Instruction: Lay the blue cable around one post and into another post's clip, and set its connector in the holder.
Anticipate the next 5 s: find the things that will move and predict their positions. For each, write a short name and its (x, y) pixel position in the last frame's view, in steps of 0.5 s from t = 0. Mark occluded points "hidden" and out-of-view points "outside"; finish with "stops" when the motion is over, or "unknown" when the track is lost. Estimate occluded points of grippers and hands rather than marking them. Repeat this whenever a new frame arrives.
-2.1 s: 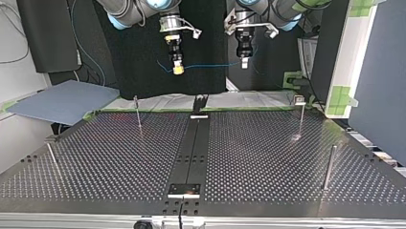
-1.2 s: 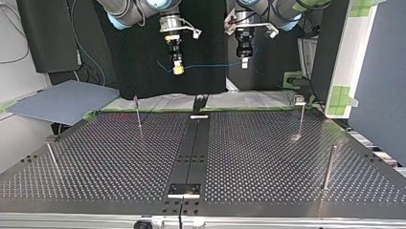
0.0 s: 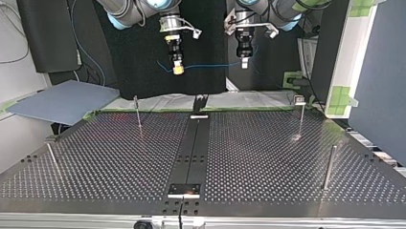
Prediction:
blue cable: (214, 65) (214, 65) (214, 65) (214, 65) (218, 58) (219, 55) (220, 60) (224, 71) (233, 81) (244, 92) (261, 103)
robot's left gripper: (244, 67) (244, 67) (245, 67) (245, 65) (245, 65) (245, 65) (248, 64) (255, 76) (268, 86) (293, 97) (322, 112)
robot's right gripper: (178, 69) (178, 69) (178, 69) (178, 69) (186, 58) (190, 48) (187, 57) (190, 71) (199, 87) (200, 102) (215, 110)

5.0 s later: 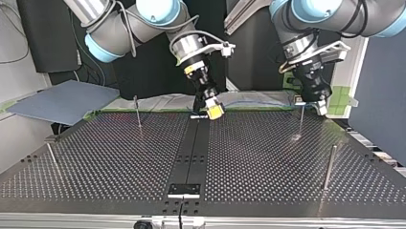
blue cable: (261, 103) (276, 117) (290, 131) (299, 140) (300, 147) (293, 152) (284, 155) (276, 156) (269, 152) (263, 146) (256, 140)
robot's left gripper: (322, 112) (354, 136) (377, 160) (402, 173) (400, 178) (378, 176) (362, 175) (349, 173) (343, 168) (338, 167) (336, 167)
robot's right gripper: (215, 110) (225, 120) (231, 129) (234, 135) (234, 142) (226, 150) (217, 155) (211, 150) (208, 137) (200, 129) (188, 121)

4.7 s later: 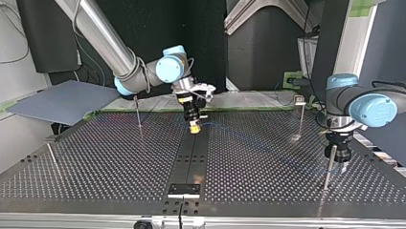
blue cable: (260, 144) (254, 138) (247, 133) (241, 128) (236, 118) (235, 117) (234, 115) (229, 115) (230, 114) (228, 114) (227, 118)
robot's right gripper: (195, 126) (183, 117) (170, 106) (160, 87) (152, 69) (145, 60) (139, 66) (127, 73) (130, 75) (124, 75) (118, 85)

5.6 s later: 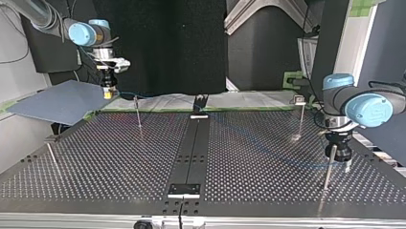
robot's left gripper: (339, 166) (339, 166) (338, 164) (338, 160) (333, 156) (341, 151) (349, 135) (370, 128) outside outside (353, 121)
robot's right gripper: (110, 94) (109, 90) (116, 91) stops

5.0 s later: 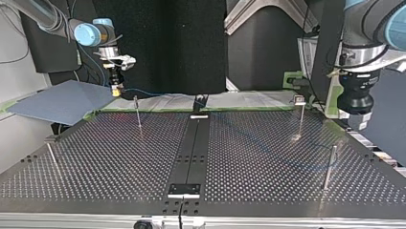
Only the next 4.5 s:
robot's left gripper: (353, 121) (335, 112) (341, 127) (341, 128) (350, 123) (351, 123) (343, 122) (298, 110) (274, 99) (252, 96)
robot's right gripper: (118, 91) (119, 91) (119, 92) (119, 92) (120, 92) (120, 92) (121, 92) (122, 89) (126, 88) (130, 86)

